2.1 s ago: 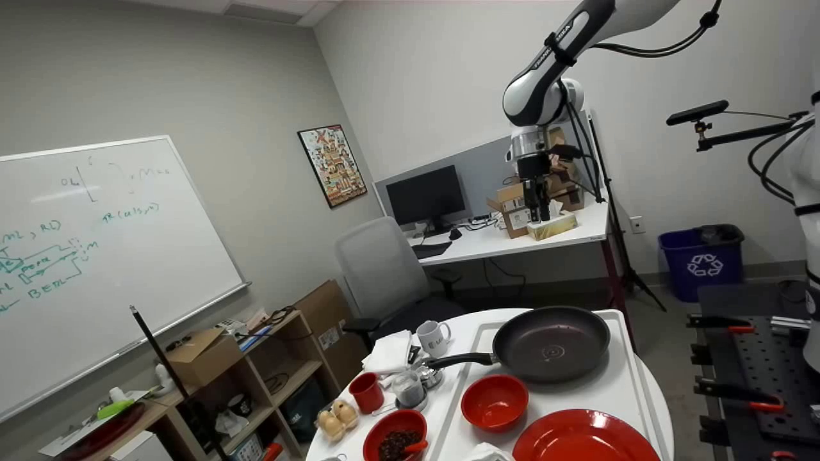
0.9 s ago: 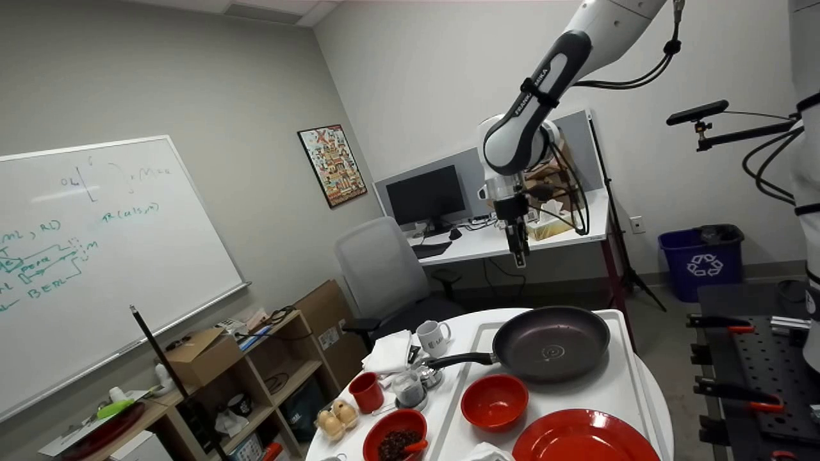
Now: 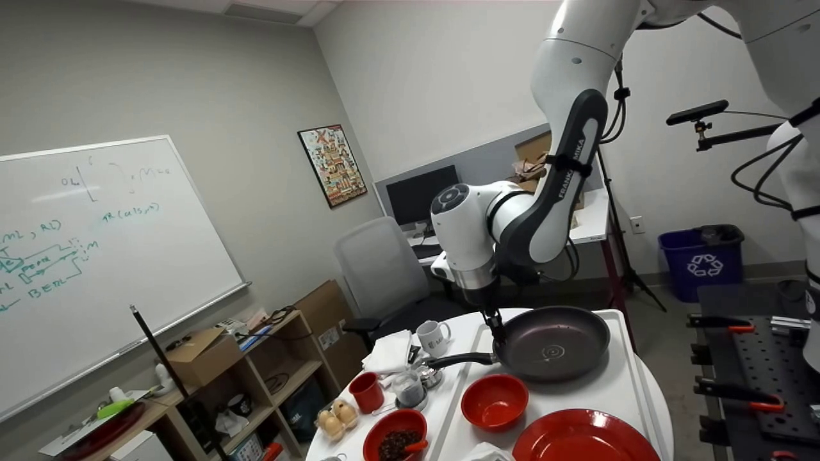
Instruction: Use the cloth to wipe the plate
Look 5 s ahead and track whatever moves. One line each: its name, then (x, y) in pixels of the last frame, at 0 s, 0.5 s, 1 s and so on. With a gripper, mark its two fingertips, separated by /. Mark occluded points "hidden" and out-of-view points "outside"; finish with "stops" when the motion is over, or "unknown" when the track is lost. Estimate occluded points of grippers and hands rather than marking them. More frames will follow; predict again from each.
gripper: (487, 312)/(500, 342) (470, 360)/(484, 393) (467, 407)/(481, 441) (466, 411)/(479, 445) (462, 415)/(474, 444) (463, 448)/outside (462, 460)/outside outside outside outside outside

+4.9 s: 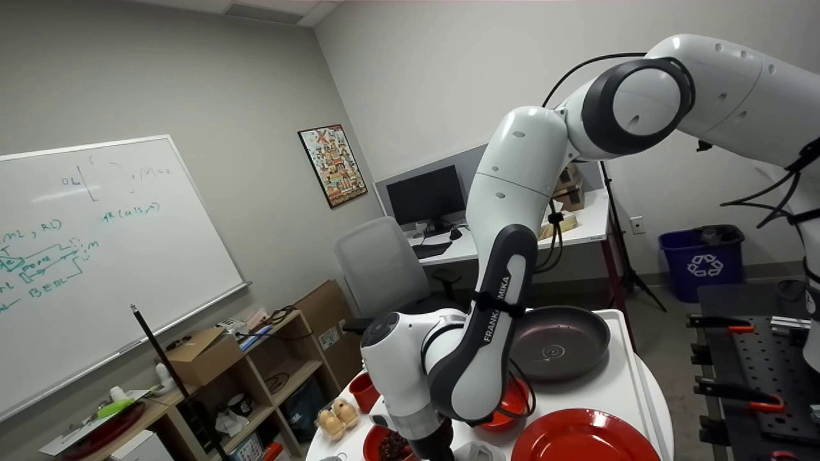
white cloth with red stripes: (471, 458) (519, 448) (557, 444) (592, 441) (592, 443) (592, 447) (591, 454) (586, 459) (569, 457) (543, 453) (528, 447)
large red plate: (586, 452) (586, 452) (586, 452) (586, 452) (586, 452) (586, 452) (586, 452) (580, 453) (566, 450) (547, 443) (539, 438)
empty red bowl: (495, 402) (495, 402) (495, 402) (495, 402) (495, 402) (495, 402) (495, 402) (495, 402) (491, 398) (483, 391) (480, 386)
gripper: outside outside (560, 454)/outside (589, 455)/outside (590, 457)/outside outside outside outside outside outside outside

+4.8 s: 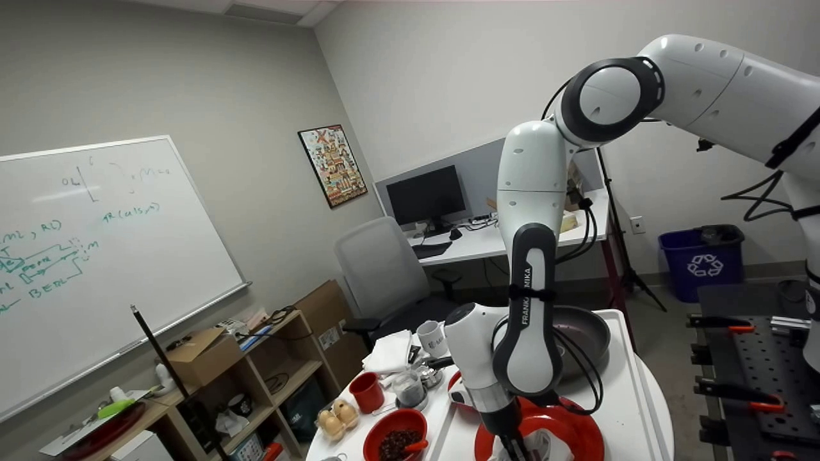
white cloth with red stripes: (533, 451) (522, 441) (516, 435) (526, 446) (545, 456) (565, 456) (583, 453) (600, 447) (603, 445) (586, 449) (566, 453)
large red plate: (539, 441) (539, 434) (539, 430) (545, 441) (557, 449) (572, 449) (580, 445) (579, 437) (574, 432) (564, 436) (547, 443)
gripper: outside (511, 453)/(513, 460) (509, 437)/(509, 445) (514, 455)/outside outside outside outside outside (605, 460)/outside outside outside

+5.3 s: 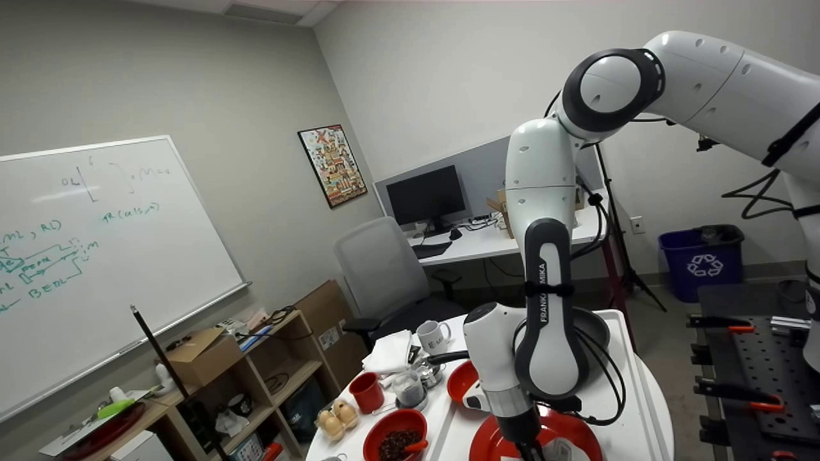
white cloth with red stripes: (553, 456) (534, 457) (521, 459) (507, 460) (483, 458) (450, 448) (441, 442) (469, 436) (491, 412) (477, 396) (467, 399)
large red plate: (536, 448) (516, 451) (502, 452) (493, 452) stops
gripper: outside outside outside outside outside (431, 459)/outside (418, 449)/(421, 458) (451, 450)/(456, 459) (476, 420)/(479, 428) (470, 421)/(472, 428) (444, 382)/(443, 386)

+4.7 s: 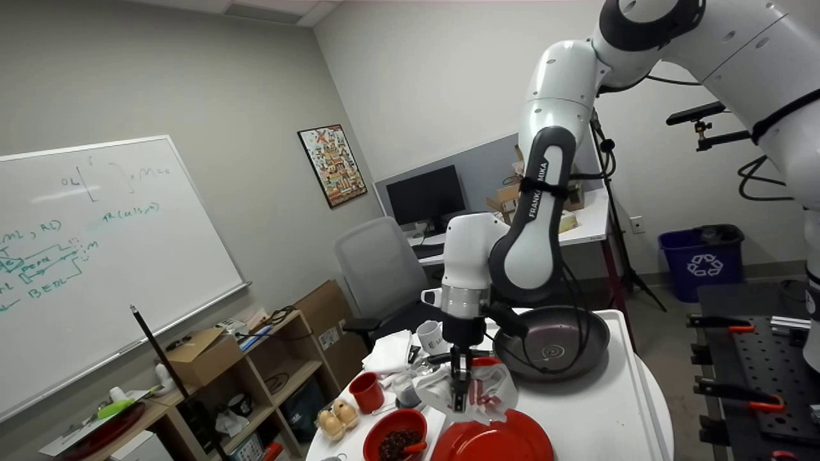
white cloth with red stripes: (469, 392) (466, 402) (464, 412) (466, 424) (472, 436) (478, 441) (494, 448) (506, 452) (511, 456) (527, 458) (562, 455)
gripper: (458, 408)/(458, 414) (444, 384)/(443, 386) (456, 413)/(454, 416) (466, 449)/(465, 453) (470, 457)/outside outside outside outside outside outside outside

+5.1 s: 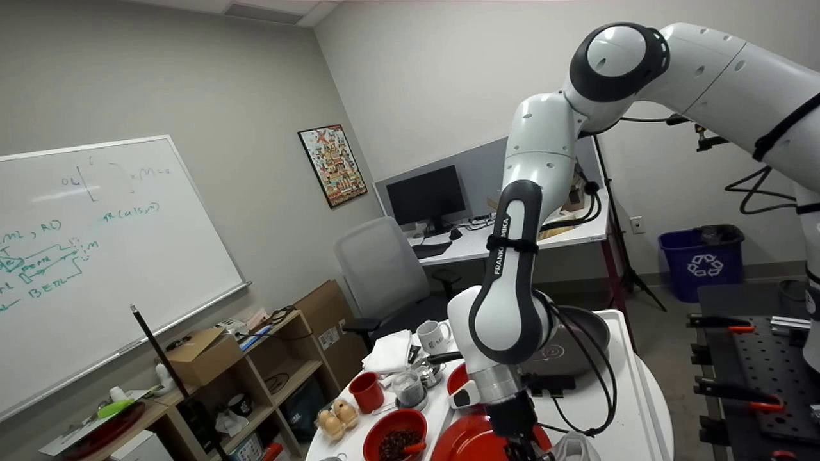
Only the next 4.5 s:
white cloth with red stripes: (568, 455) (586, 447) (584, 440) (585, 440) (580, 437) (582, 441) (588, 449) stops
gripper: outside outside outside (579, 459)/outside (573, 451)/(576, 460) (573, 436)/(575, 445) (579, 422)/(584, 449) (578, 416)/(587, 458) (548, 404)/(552, 443) (518, 382)/(511, 411)

